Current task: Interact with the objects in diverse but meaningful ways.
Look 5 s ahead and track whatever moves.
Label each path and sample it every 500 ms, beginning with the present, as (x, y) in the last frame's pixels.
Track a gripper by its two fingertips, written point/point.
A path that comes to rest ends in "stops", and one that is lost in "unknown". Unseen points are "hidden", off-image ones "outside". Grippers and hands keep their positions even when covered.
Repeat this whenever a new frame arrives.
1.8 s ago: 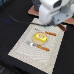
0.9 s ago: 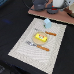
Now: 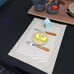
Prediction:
brown toy sausage: (60, 2) hidden hidden hidden (57, 1) (57, 3) (54, 6) (52, 8) stops
gripper: (58, 1)/outside outside outside outside (56, 0)/outside (56, 2)/(56, 1) (55, 5)/(57, 1) (56, 4)/outside outside outside (59, 2)/outside

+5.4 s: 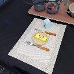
gripper: (57, 8)/(66, 4) (54, 16)/(62, 11) (49, 26)/(56, 20) (46, 31)/(51, 24) (45, 34)/(50, 27) (44, 36)/(48, 29) (42, 39)/(47, 31) (40, 40)/(45, 33) (40, 41)/(45, 34) stops

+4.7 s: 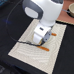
yellow butter block: (41, 38) (41, 38) (41, 38) (42, 37) (42, 37) (46, 31) (49, 25) (43, 30) (34, 41) (30, 49) hidden
gripper: (39, 41)/(45, 34) (40, 41)/(45, 34) (40, 41)/(45, 34) (41, 39)/(43, 36) (42, 38)/(44, 36) (46, 32)/(49, 29) (48, 24)/(50, 21) (40, 30)/(43, 26) (31, 41)/(35, 37) (28, 49)/(32, 45) (27, 51)/(30, 48)

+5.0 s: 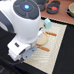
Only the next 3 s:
gripper: (27, 51)/(30, 48) (23, 52)/(27, 49) (20, 55)/(28, 49) (22, 56)/(32, 47) (33, 46)/(42, 37) (42, 39)/(49, 30) (46, 35)/(52, 27)

